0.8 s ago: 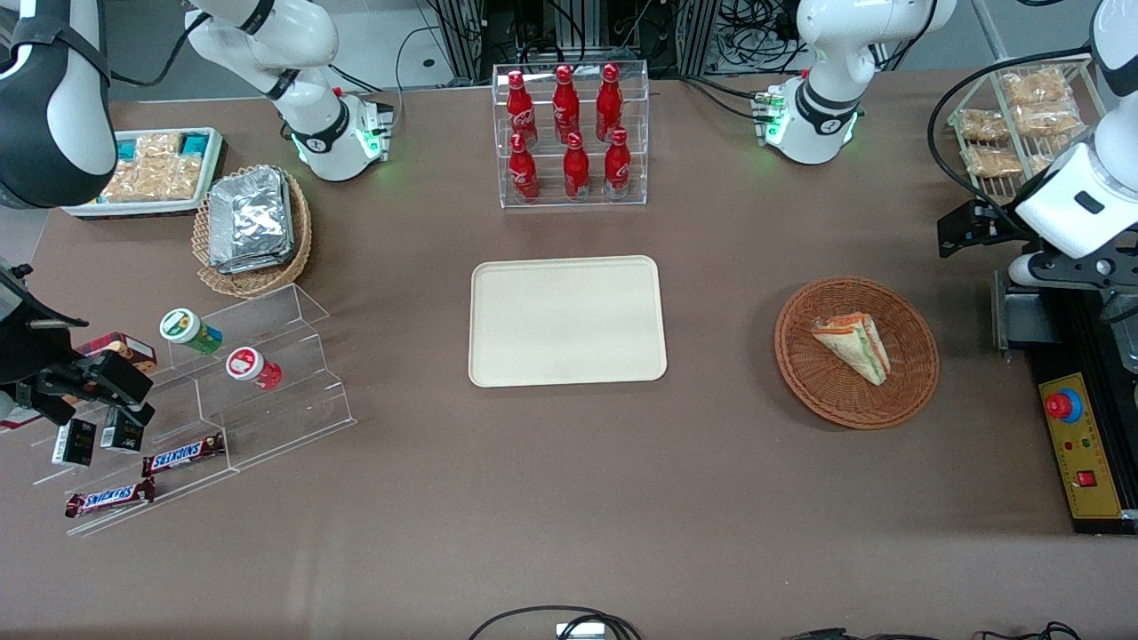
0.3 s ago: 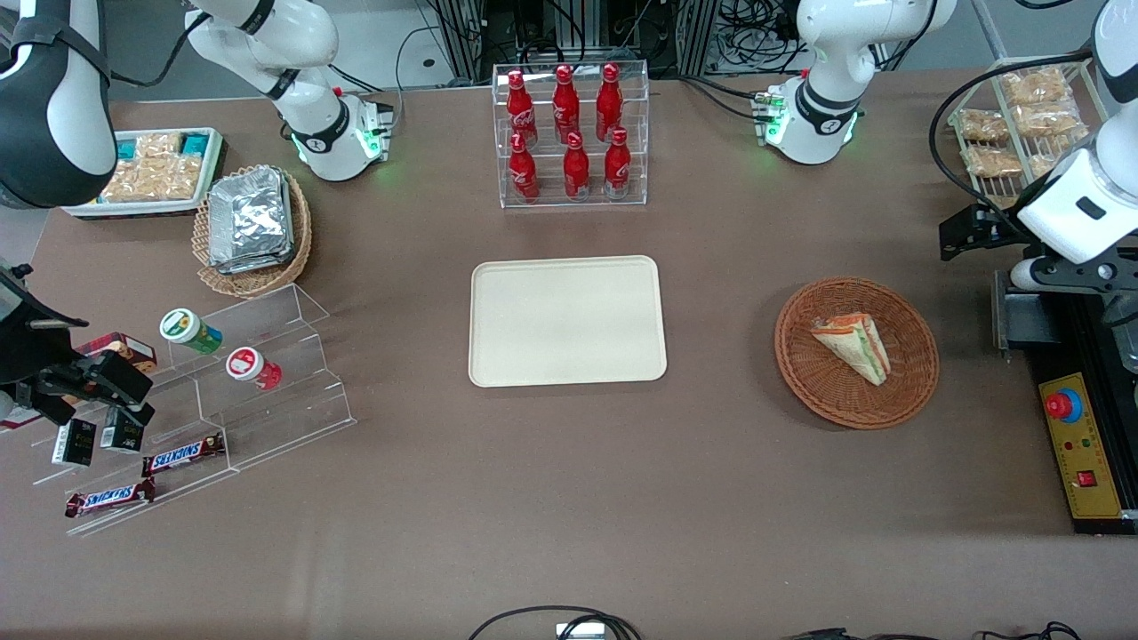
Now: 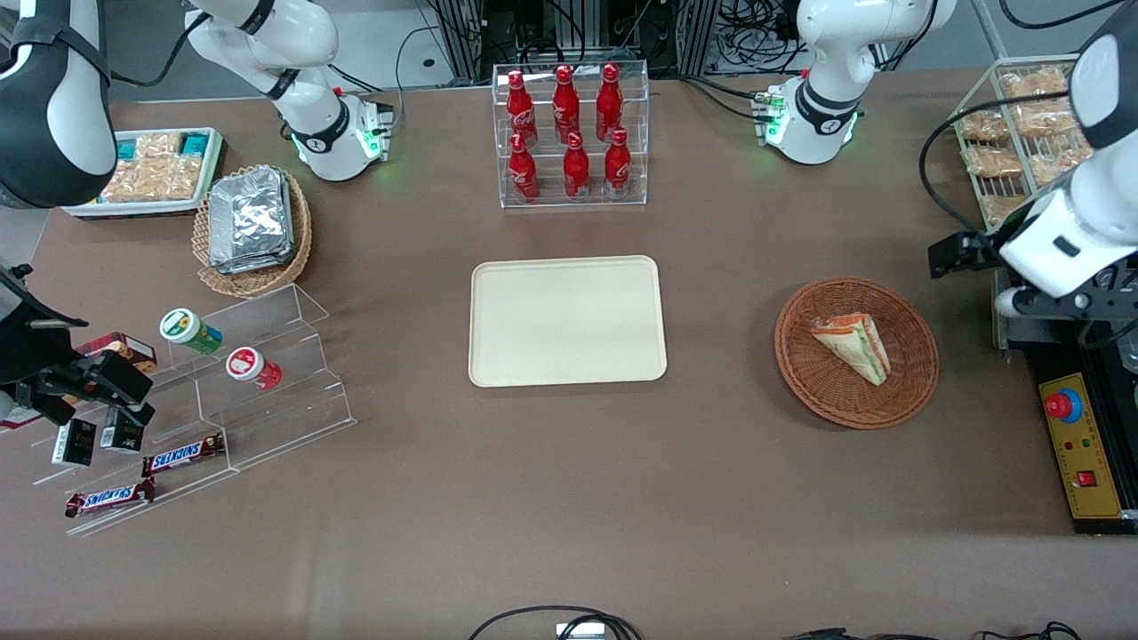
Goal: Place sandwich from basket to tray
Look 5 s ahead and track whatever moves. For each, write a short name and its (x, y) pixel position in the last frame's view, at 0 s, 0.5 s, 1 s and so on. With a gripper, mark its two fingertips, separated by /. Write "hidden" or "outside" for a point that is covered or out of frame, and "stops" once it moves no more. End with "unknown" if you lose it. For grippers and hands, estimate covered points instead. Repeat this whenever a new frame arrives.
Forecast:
wrapped triangular sandwich: (855, 345) (855, 345) (855, 345) (855, 345) (855, 345) (858, 344) (865, 343) (844, 340) (753, 328) (678, 311) (643, 305)
gripper: (935, 272)/(1007, 273) (888, 325)/(944, 309) (861, 341)/(905, 315) (850, 346)/(889, 318) (836, 353)/(872, 324) (835, 352)/(863, 328) (872, 335)/(887, 324) (841, 335)/(850, 329) (739, 308)/(751, 305) (665, 287)/(677, 285) (629, 284)/(638, 284)

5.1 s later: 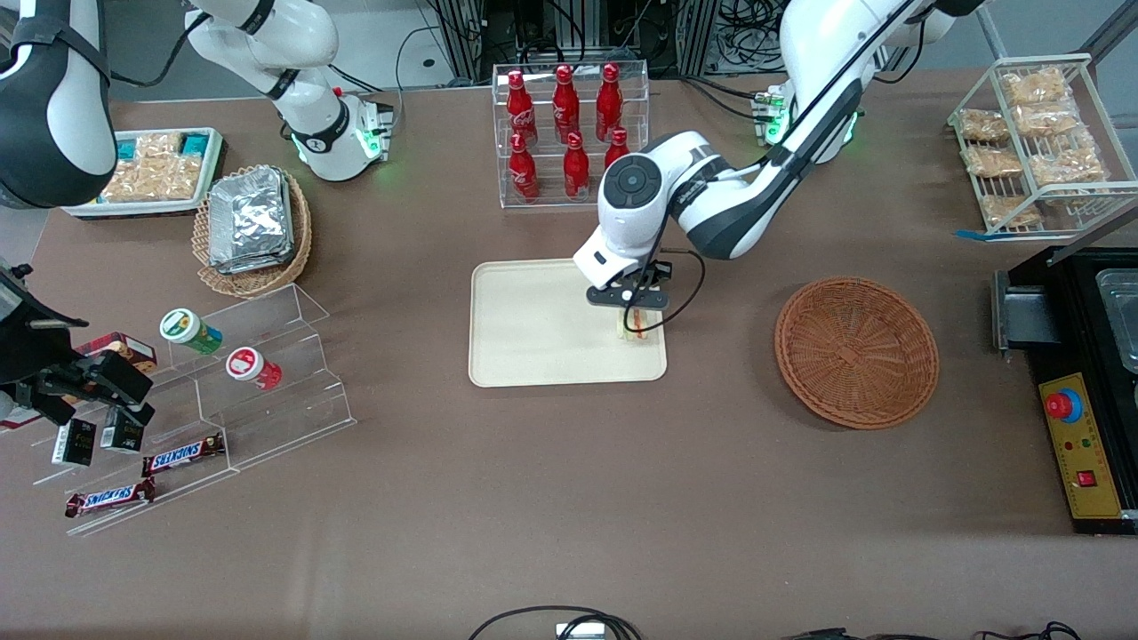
gripper: (627, 286)/(635, 287) (619, 292)/(627, 293) (613, 293)/(621, 294) (595, 295)/(632, 297) (610, 330)/(659, 324) (676, 366)/(727, 345) (742, 369)/(792, 339) (831, 339)/(890, 314) (950, 265)/(1019, 255) (970, 231)/(1044, 233) (963, 229)/(1038, 232)

